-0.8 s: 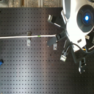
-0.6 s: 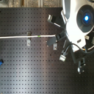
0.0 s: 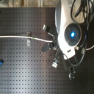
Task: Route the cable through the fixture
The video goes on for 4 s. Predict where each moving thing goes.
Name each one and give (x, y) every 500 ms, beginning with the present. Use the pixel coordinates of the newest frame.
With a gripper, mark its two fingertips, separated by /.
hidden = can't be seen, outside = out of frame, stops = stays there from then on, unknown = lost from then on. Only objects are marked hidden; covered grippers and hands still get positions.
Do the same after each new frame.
white cable with colored bands: (48, 41) (48, 42) stops
robot's right gripper: (61, 42)/(60, 41) (58, 42)/(58, 41) (56, 42)/(55, 41) (54, 42)/(53, 41) (51, 44)/(51, 43) (50, 44)/(50, 43) (50, 45)/(50, 44) stops

